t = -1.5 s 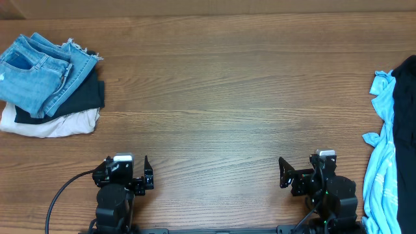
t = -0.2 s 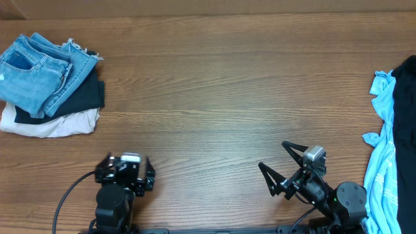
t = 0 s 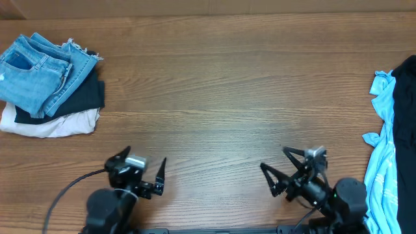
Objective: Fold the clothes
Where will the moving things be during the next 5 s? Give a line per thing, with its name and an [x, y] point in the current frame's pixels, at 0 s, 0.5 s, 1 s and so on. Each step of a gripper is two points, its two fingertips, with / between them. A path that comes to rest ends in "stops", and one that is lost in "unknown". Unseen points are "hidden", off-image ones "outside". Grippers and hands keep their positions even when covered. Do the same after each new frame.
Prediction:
black t-shirt: [407, 138] [407, 138] [407, 138] [389, 132] [343, 118] [312, 115] [290, 120] [276, 124] stops
light blue shirt: [384, 159] [384, 159] [384, 159] [383, 159] [381, 158] [376, 157] [368, 157] [369, 155] [380, 153] [382, 153] [393, 155]
robot's left gripper: [130, 148]/[164, 158] [109, 110]/[152, 118] [111, 105]/[153, 113] [115, 104]/[155, 110] [114, 98]/[155, 104] [101, 99]/[144, 102] [101, 98]/[144, 101] [112, 96]/[152, 99] stops
robot's right gripper: [261, 166]/[283, 149] [317, 101]/[347, 119] outside [415, 126]/outside [304, 47]/[304, 47] [160, 117]/[165, 116] [252, 62]/[278, 66] [325, 98]/[325, 98] [400, 116]/[400, 116] [360, 118]/[360, 118] [394, 162]/[394, 162]

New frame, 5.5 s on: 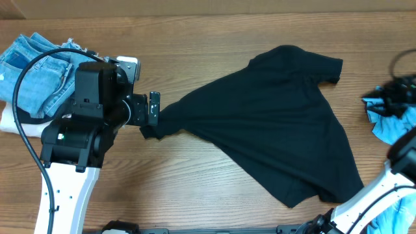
black t-shirt: [276, 124] [276, 124] [250, 124] [223, 125] [222, 125] [222, 122] [211, 104] stops
robot's left gripper: [117, 94]/[156, 97] [136, 110]/[168, 113] [173, 129]/[195, 125] [136, 133]/[136, 133] [130, 136]/[130, 136] [130, 137]/[131, 137] [132, 134]/[132, 134] stops
robot's right gripper: [357, 96]/[362, 105] [252, 91]/[263, 94] [272, 70]/[292, 72] [276, 81]/[288, 83] [275, 132]/[295, 136] [292, 108]/[292, 108] [303, 77]/[324, 87] [231, 127]/[251, 130] [244, 143]/[244, 143] [242, 175]/[244, 175] [228, 153]/[230, 152]

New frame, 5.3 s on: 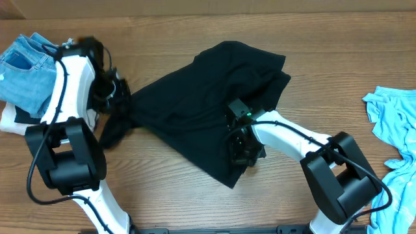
black t-shirt: [213, 107] [226, 114] [240, 117] [233, 117] [227, 117] [230, 118] [250, 120] [254, 121] [254, 121] [246, 113] [239, 105]
robot's left gripper: [126, 114]/[129, 112] [113, 84]/[129, 79] [171, 79]/[187, 83] [191, 101]/[191, 101] [148, 108]/[148, 108] [120, 94]/[145, 90] [169, 71]/[190, 70] [179, 80]/[186, 79] [174, 70]/[174, 70] [157, 51]/[157, 51] [125, 32]/[126, 32]
robot's right gripper: [239, 163]/[240, 163] [283, 158]/[283, 158] [292, 122]/[296, 125] [275, 123]/[282, 126] [280, 130]/[280, 130] [294, 130]/[298, 133] [307, 127]/[314, 134] [306, 109]/[316, 117] [305, 109]/[315, 117] [285, 133]/[290, 136] [289, 135]/[289, 136]

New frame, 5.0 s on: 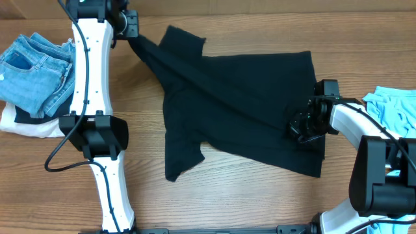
black t-shirt: [239, 105] [241, 105] [242, 106] [241, 106] [240, 106] [240, 105] [240, 103] [240, 101] [239, 110] [231, 115] [242, 118]
robot's left gripper: [125, 32]/[126, 32] [118, 59]/[137, 58] [162, 109]/[174, 108] [165, 113]/[178, 113] [165, 173]/[183, 174] [156, 173]/[156, 173] [141, 120]/[141, 120] [138, 119]/[138, 119] [144, 131]/[150, 132] [126, 118]/[148, 117] [122, 114]/[160, 113]
robot's right gripper: [289, 135]/[289, 136] [286, 133]/[291, 137] [275, 133]/[288, 141] [260, 133]/[277, 138] [283, 124]/[300, 134] [289, 125]/[305, 134] [292, 151]/[295, 153] [281, 154]/[283, 155] [333, 154]/[333, 154] [298, 119]/[298, 119] [334, 140]/[334, 140]

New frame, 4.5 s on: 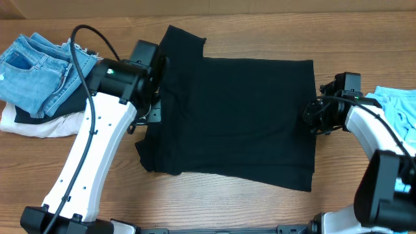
black t-shirt: [231, 115] [242, 118] [252, 121] [253, 121] [247, 120] [242, 119] [242, 118] [246, 120] [245, 122] [237, 120] [235, 120]
robot's left gripper: [126, 118]/[148, 117] [122, 114]/[160, 113] [147, 130]/[175, 123] [175, 120]/[195, 117] [189, 122]/[199, 121] [162, 119]/[162, 119] [137, 115]/[138, 115] [151, 116]/[166, 114] [168, 121]/[168, 121] [120, 111]/[134, 106] [141, 114]/[147, 113]
robot's right gripper: [298, 119]/[298, 119] [334, 140]/[334, 140] [301, 105]/[310, 112] [283, 127]/[291, 132] [274, 134]/[278, 136] [275, 138]/[277, 139] [274, 139]/[274, 139] [269, 140]/[280, 147] [264, 140]/[276, 147] [264, 141]/[276, 148] [296, 115]/[298, 116]

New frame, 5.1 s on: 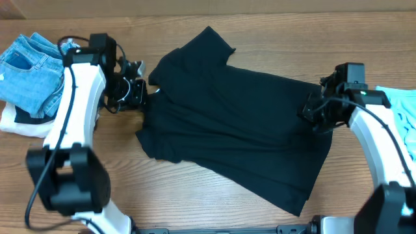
black t-shirt: [235, 120] [235, 120] [240, 116] [240, 115] [241, 115] [242, 115] [242, 115] [242, 115] [236, 114] [220, 110] [205, 107]
robot's left gripper: [144, 106]/[150, 105] [128, 96]/[156, 102] [128, 96]/[158, 100] [131, 97]/[159, 99] [131, 97]/[159, 99] [135, 85]/[160, 87] [150, 77]/[169, 80] [150, 64]/[154, 64] [157, 70]/[160, 70] [126, 61]/[126, 61] [124, 63]/[124, 63]
robot's right gripper: [298, 115]/[299, 115] [300, 106]/[300, 106] [327, 79]/[330, 83] [322, 104]/[325, 107] [334, 84]/[334, 84] [329, 72]/[336, 82] [294, 88]/[305, 95] [278, 109]/[293, 113] [279, 109]/[294, 113] [282, 124]/[299, 130] [278, 167]/[298, 176]

